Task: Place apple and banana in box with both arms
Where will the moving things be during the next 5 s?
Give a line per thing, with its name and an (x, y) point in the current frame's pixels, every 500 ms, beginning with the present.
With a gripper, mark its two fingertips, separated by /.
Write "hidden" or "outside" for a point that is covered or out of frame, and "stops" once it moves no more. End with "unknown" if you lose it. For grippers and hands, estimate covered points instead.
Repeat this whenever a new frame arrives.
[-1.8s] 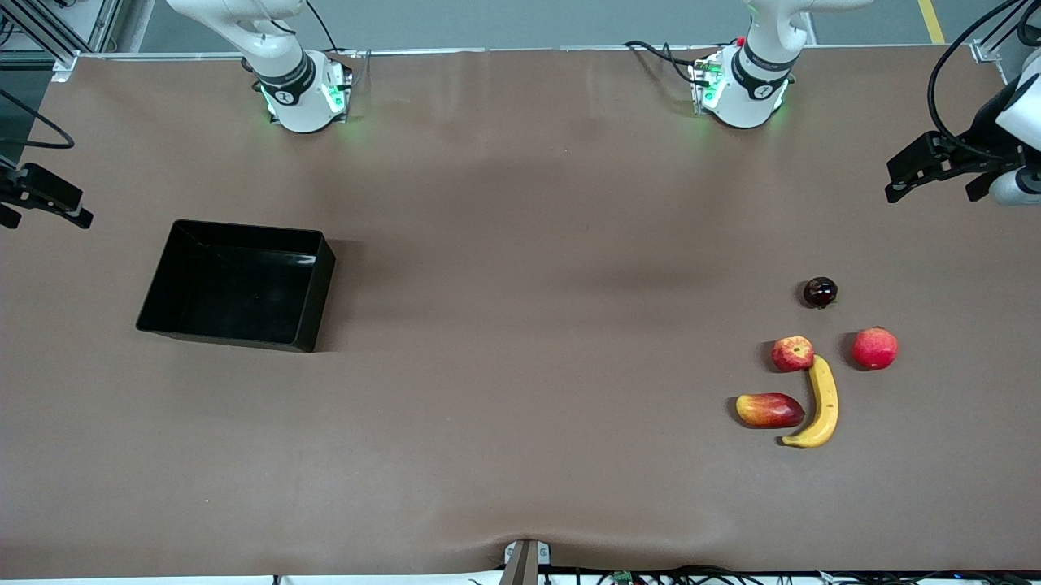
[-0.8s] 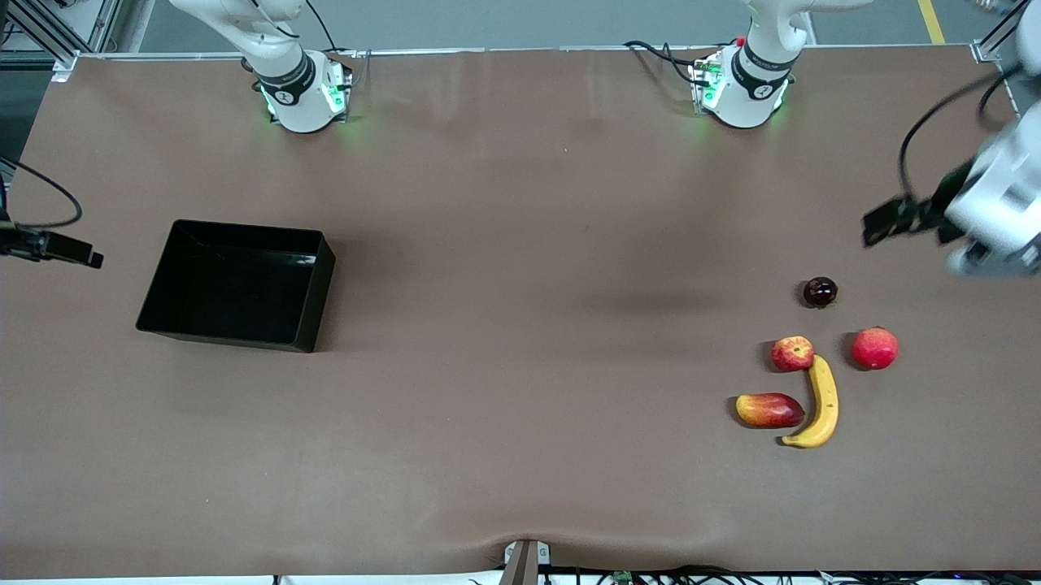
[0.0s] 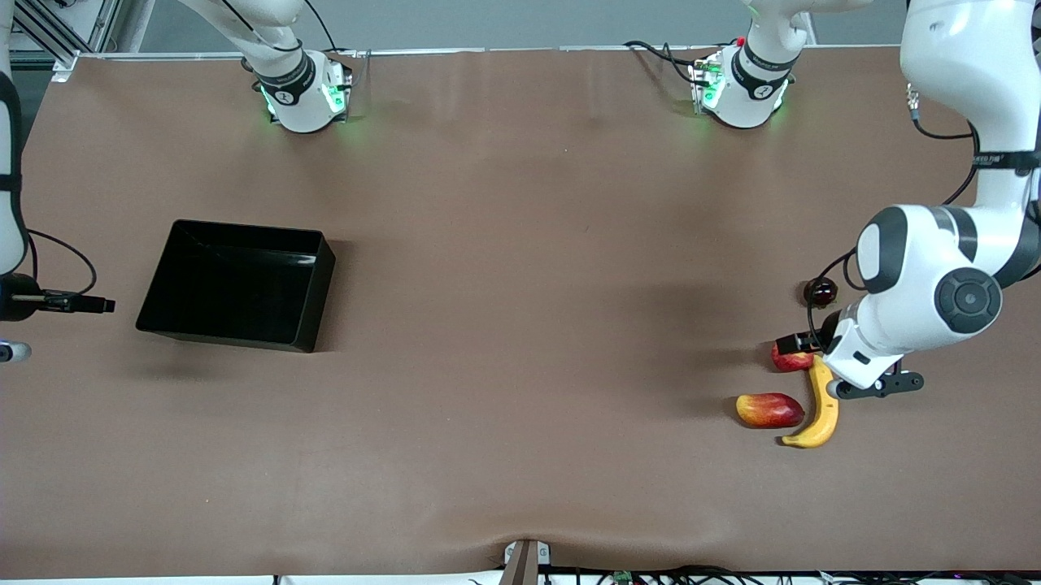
black box: (237, 284) (237, 284) (238, 284) (276, 274) (314, 264) (384, 271) (475, 288) (551, 304) (564, 310) stops
red-yellow apple: (792, 353) (792, 353) (792, 353) (798, 353) (803, 353) (799, 342) (789, 325) (759, 307) (667, 294) hidden hidden
robot's left gripper: (784, 350)/(832, 343) (785, 362)/(830, 353) (772, 362)/(814, 354) (772, 357)/(802, 351) (778, 360)/(808, 354) (808, 354)/(842, 348) (811, 332)/(849, 326) (740, 312)/(777, 303) (641, 300)/(675, 290) (594, 304)/(625, 294) (581, 299)/(610, 290)
robot's right gripper: (64, 301)/(109, 306) (110, 291)/(147, 295) (157, 286)/(170, 287) (154, 276)/(156, 276) (203, 272)/(205, 272) (296, 274)/(299, 274) (405, 291)/(407, 291) (475, 304)/(478, 305) (485, 314)/(488, 314) (475, 314)/(498, 314) (398, 295)/(445, 295)

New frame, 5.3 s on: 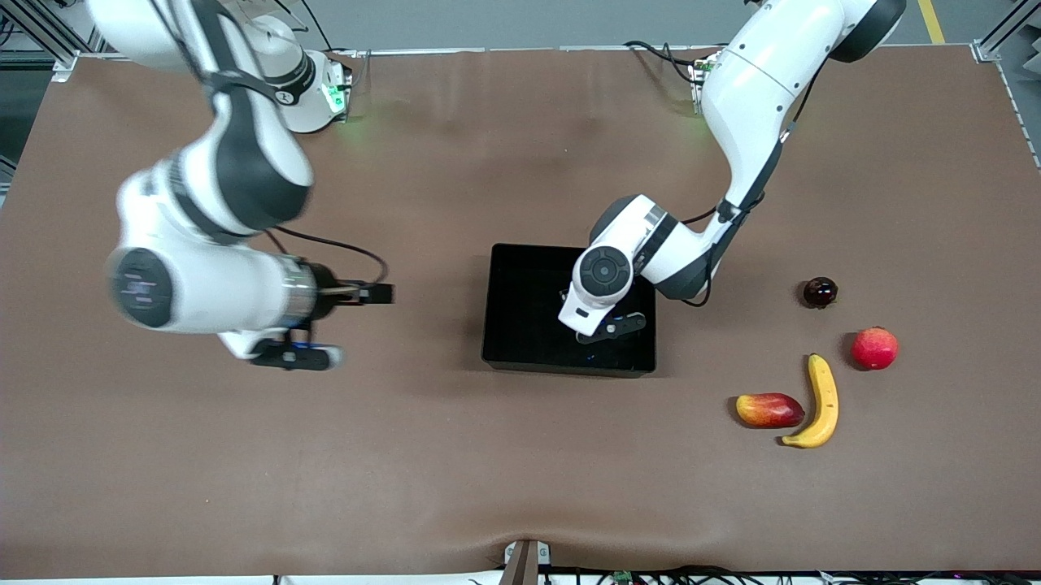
robot's left gripper: (575, 297)/(611, 287) (612, 303)/(661, 289) (722, 295)/(782, 285) (791, 236)/(861, 227) (869, 173)/(943, 171) (867, 168)/(938, 166) stops
robot's right gripper: (340, 292)/(390, 294) (201, 261)/(250, 271) (46, 250)/(109, 257) (53, 247)/(113, 249) (1, 224)/(67, 227) (5, 215)/(71, 217) (11, 210)/(77, 212) (7, 208)/(74, 210) outside/(65, 208) stops

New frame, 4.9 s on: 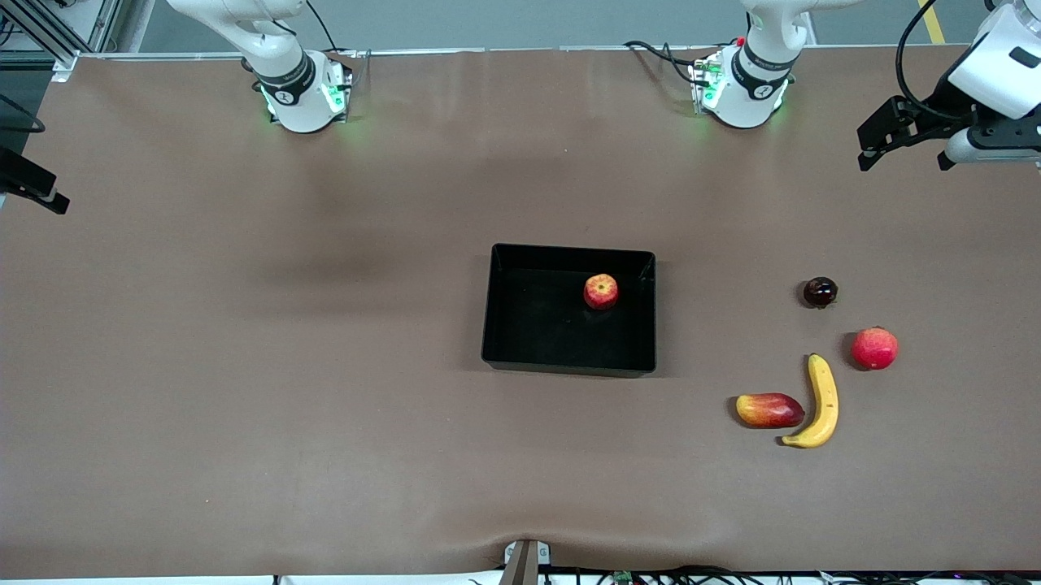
yellow banana: (820, 405) (820, 405) (820, 405) (820, 405) (820, 405) (820, 405) (835, 410) (834, 396) (734, 349) (596, 309) (547, 304)
robot's left gripper: (863, 167)/(935, 166) (861, 171)/(933, 170) (866, 225)/(935, 223) (855, 357)/(911, 353) (820, 384)/(867, 380) (809, 396)/(852, 392) (818, 398)/(835, 397) (853, 393)/(872, 392) (720, 340)/(740, 338) (581, 290)/(599, 287) (547, 293)/(563, 290)

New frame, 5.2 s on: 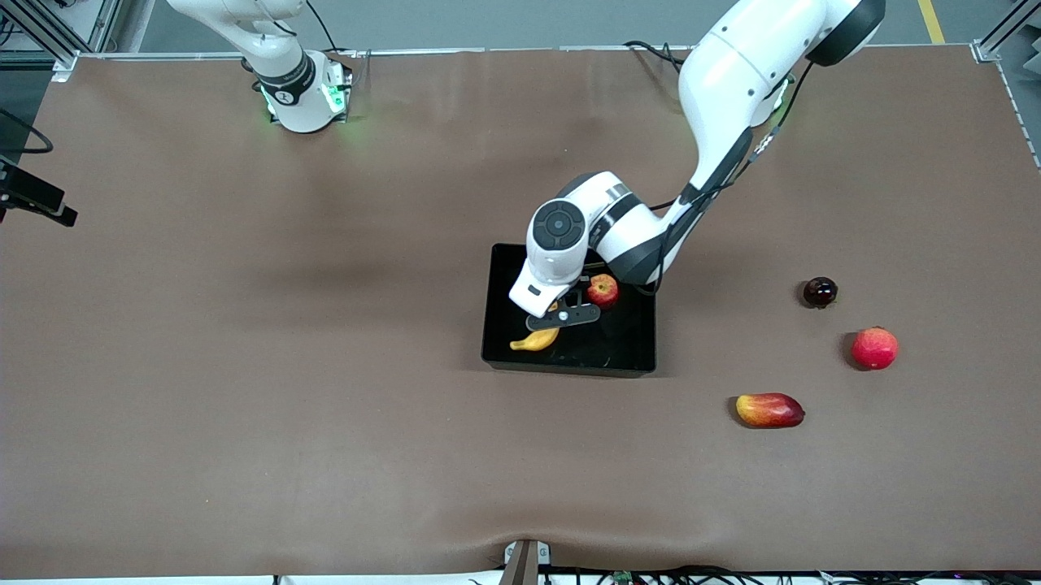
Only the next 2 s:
robot's left gripper: (543, 299)/(559, 296) (542, 324)/(578, 317) (683, 319)/(744, 309) (784, 275)/(853, 267) (844, 217)/(916, 213)

